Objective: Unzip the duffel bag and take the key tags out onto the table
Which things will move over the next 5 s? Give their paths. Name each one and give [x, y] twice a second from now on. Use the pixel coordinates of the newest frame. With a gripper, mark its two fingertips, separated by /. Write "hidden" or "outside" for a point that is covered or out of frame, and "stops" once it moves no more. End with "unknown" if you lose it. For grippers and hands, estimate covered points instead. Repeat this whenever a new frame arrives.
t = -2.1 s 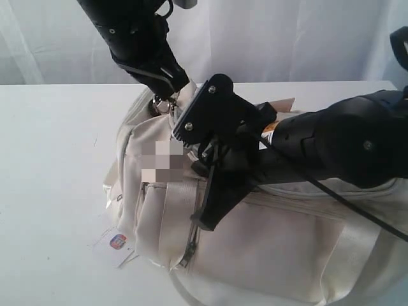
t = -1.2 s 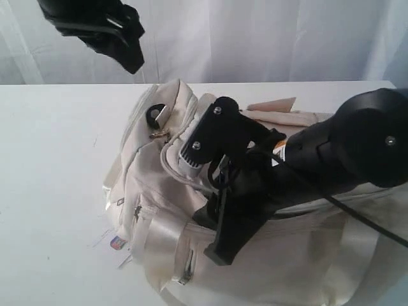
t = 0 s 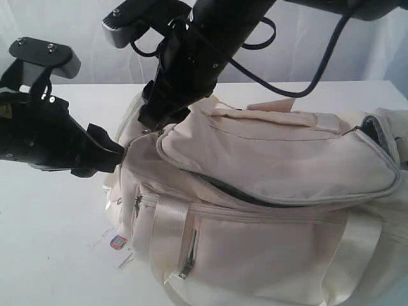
robot's left gripper: [85, 143]/[124, 151] [82, 164]/[121, 172] [78, 179]/[117, 186] [80, 176]/[119, 183] [79, 174]/[118, 181] [79, 174]/[118, 181] [79, 174]/[118, 181] [81, 175]/[120, 181] [87, 150]/[126, 153] [123, 125]/[167, 108] [132, 120]/[176, 104]
robot's right gripper: [151, 126]/[172, 102] [139, 138]/[154, 110] [152, 134]/[155, 127] [149, 116]/[151, 112] [146, 158]/[160, 130] [159, 136]/[159, 134] [162, 109]/[162, 108] [165, 86]/[166, 85] [173, 62]/[174, 62] [178, 73]/[179, 73] [176, 75]/[176, 74]

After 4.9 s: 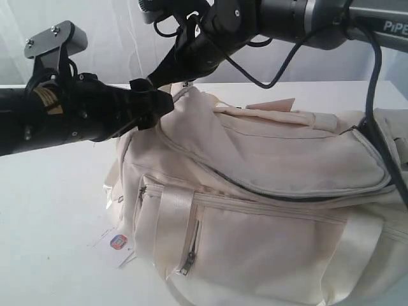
cream duffel bag: [260, 198] [260, 197] [260, 197] [260, 197] [260, 197] [260, 197] [260, 197] [260, 194] [260, 189] [260, 185] [260, 184]
robot's left gripper: [130, 115]/[174, 99] [147, 121]/[185, 114] [153, 122]/[182, 117] [167, 132]/[172, 131] [175, 138]/[180, 137] [175, 138]/[180, 137] [180, 130]/[184, 129] [189, 82]/[194, 80] [176, 27]/[181, 26] [197, 23]/[202, 22] [196, 6]/[201, 5]
robot's right gripper: [177, 74]/[178, 74] [174, 66]/[175, 66] [174, 66]/[175, 66] [177, 62]/[178, 62] [190, 60]/[190, 59] [195, 65]/[197, 63] [205, 43]/[229, 25] [260, 64]/[279, 48] [278, 100]/[296, 86] [247, 158]/[262, 145] [257, 146]/[266, 140]

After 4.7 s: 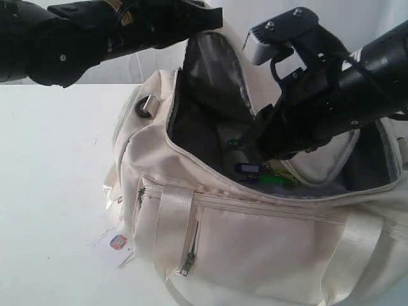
cream duffel bag: [260, 184] [260, 184] [260, 185] [260, 186] [260, 186] [260, 184] [260, 182] [260, 186] [260, 190] [260, 194] [260, 194]
robot's left gripper: [201, 10]/[206, 9] [184, 10]/[189, 9] [184, 33]/[189, 33] [164, 48]/[206, 48] [161, 37]/[209, 40] [159, 17]/[208, 18] [155, 35]/[205, 43] [155, 62]/[196, 75] [154, 82]/[188, 94] [158, 65]/[178, 78] [257, 122]/[258, 124]
robot's right gripper: [239, 149]/[255, 138] [283, 115]/[285, 114] [298, 72]/[298, 72] [305, 64]/[305, 64] [336, 40]/[336, 40] [257, 83]/[257, 83] [282, 36]/[282, 36] [257, 22]/[257, 22] [212, 101]/[212, 101] outside [388, 64]/[388, 64]

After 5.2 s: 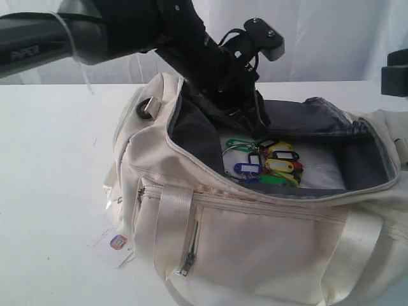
ring of colourful key tags: [264, 162] [264, 162] [264, 162] [262, 146] [229, 142] [176, 148] [123, 153] [84, 183] [86, 213] [98, 221] [79, 245]
robot's left gripper: [262, 121]/[268, 126] [230, 140]/[244, 159] [231, 145]/[245, 162] [241, 128]/[245, 132] [235, 85]/[239, 90] [176, 44]/[181, 49] [87, 82]/[92, 86] [43, 167]/[49, 170] [68, 183]/[74, 185] [78, 196]/[85, 199] [71, 190]/[100, 201]

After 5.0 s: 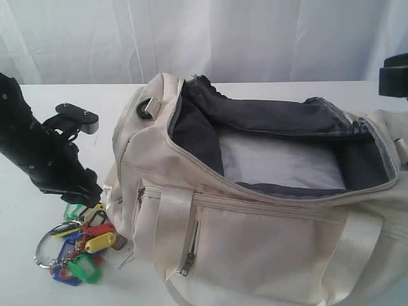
robot's left gripper: [71, 190]/[100, 201] [57, 125]/[59, 125] [2, 135]/[5, 135] outside outside outside outside outside stops
robot's right gripper: [388, 71]/[388, 71] [387, 71]/[387, 71] [385, 82]/[385, 82] [385, 82]/[385, 82] [385, 82]/[385, 82] [385, 82]/[385, 82] [385, 82]/[385, 82] [385, 82]/[385, 82] [385, 82]/[385, 82] outside outside

